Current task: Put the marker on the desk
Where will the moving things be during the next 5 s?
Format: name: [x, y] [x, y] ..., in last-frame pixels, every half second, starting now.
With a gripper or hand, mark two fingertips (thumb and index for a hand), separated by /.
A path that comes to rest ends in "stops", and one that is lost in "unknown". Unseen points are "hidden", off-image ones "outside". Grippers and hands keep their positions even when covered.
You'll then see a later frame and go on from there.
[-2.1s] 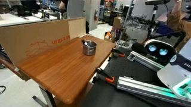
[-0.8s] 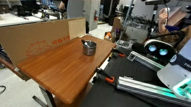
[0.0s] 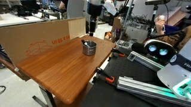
operator's hand: [160, 16]/[164, 21] [158, 9]/[156, 12] [160, 9]/[156, 13] [160, 11]/[156, 15] [159, 12]/[155, 16] [158, 13]/[155, 17] [157, 15]/[153, 17] [156, 15]/[152, 17] [160, 11]/[155, 14] [163, 6]/[159, 10] [165, 3]/[161, 6]
gripper: [92, 28]/[91, 35] [90, 30]/[90, 37] [90, 31]/[90, 38] [85, 41]/[86, 48] [83, 40]/[84, 46] [85, 39]/[85, 45] [85, 41]/[85, 43] [85, 42]/[85, 43] [84, 42]/[84, 43] [84, 42]/[84, 44] [86, 40]/[86, 42]

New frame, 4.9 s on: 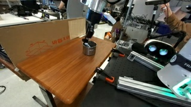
white marker with black cap: [88, 45] [90, 38] [93, 23] [106, 29] [105, 31] [99, 36] [95, 40] [94, 42] stops
operator's hand: [165, 3]/[161, 6] [162, 3]/[159, 5] [156, 4]/[152, 7] [151, 9]/[147, 12] [144, 17]/[141, 20] [144, 23]/[141, 25] [144, 26]/[141, 29] [145, 24]/[141, 27] [146, 21]/[142, 24] [147, 19]/[143, 22] [150, 20]/[147, 23]
gripper: [86, 41]/[86, 42] [88, 31]/[88, 32] [93, 17]/[92, 18] [105, 23]/[105, 23] [104, 26]/[104, 26] [97, 32]/[97, 32] [92, 37]/[92, 37] [90, 42]/[90, 42] [89, 40]/[88, 40] [89, 36]/[85, 36] [90, 31]/[86, 31]

